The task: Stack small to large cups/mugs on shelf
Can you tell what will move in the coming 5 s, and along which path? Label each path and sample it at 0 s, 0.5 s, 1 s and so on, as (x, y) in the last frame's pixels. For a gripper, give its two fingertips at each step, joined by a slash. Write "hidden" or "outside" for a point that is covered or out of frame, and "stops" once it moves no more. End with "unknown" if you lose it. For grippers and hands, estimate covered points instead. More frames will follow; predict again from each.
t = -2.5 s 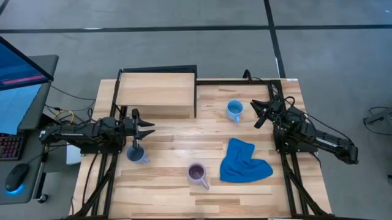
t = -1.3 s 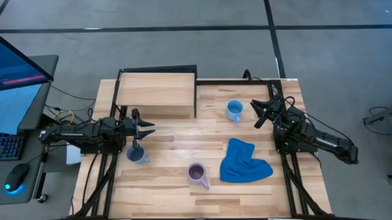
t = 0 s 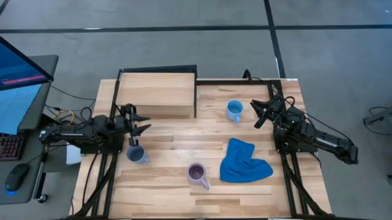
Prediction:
robot's left gripper: (151, 119)/(152, 124) (152, 119)/(152, 124) (153, 121)/(154, 126) (152, 119)/(152, 124) (158, 122)/(158, 127) (160, 122)/(161, 127) (164, 123)/(164, 129) (175, 133)/(174, 138) (185, 141)/(184, 145) (187, 139)/(187, 143) (188, 138)/(188, 142)

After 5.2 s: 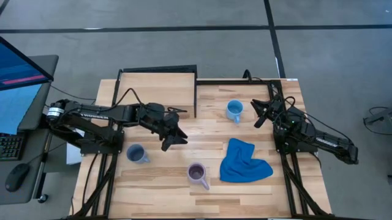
robot's left gripper: (188, 137)/(188, 142) (189, 139)/(187, 147) (183, 139)/(184, 147) (184, 140)/(186, 150) (191, 158)/(193, 168) (200, 162)/(201, 172) (199, 160)/(200, 170) (195, 161)/(197, 171) (192, 163)/(194, 172) (193, 164)/(194, 166) (194, 163)/(194, 164)

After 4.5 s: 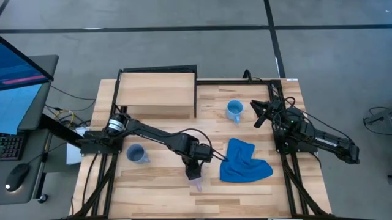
purple mug: (195, 175) (195, 175) (195, 174) (194, 174) (194, 174) (195, 174) (195, 174) (194, 173) (192, 172) (184, 156) (178, 128)
robot's left gripper: (193, 164)/(194, 166) (194, 163)/(194, 164) (194, 162)/(194, 163) (194, 162)/(194, 164) (195, 161)/(195, 164) (195, 161)/(195, 163) (194, 162)/(194, 162) (194, 162)/(194, 162) (191, 159)/(191, 160) (183, 143)/(183, 143) (178, 117)/(178, 118)

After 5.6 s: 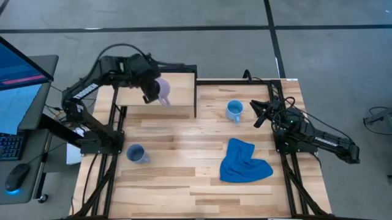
purple mug: (160, 90) (148, 80) (135, 79) (127, 90) (131, 89) (133, 88) (136, 88) (136, 89) stops
robot's left gripper: (153, 79)/(154, 80) (140, 66)/(140, 67) (130, 69)/(130, 70) (126, 81)/(126, 81) (131, 77)/(131, 78) (135, 78)/(135, 78) (135, 78)/(135, 79) (136, 79)/(136, 80) (137, 76)/(138, 78) stops

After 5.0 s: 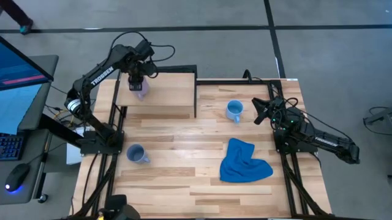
robot's left gripper: (140, 75)/(140, 77) (140, 75)/(140, 78) (141, 77)/(141, 79) (139, 73)/(140, 79) (140, 74)/(140, 80) (144, 65)/(146, 71) (151, 76)/(151, 82) (150, 78)/(150, 84) (154, 80)/(154, 86) (155, 80)/(155, 86) (151, 81)/(152, 87)

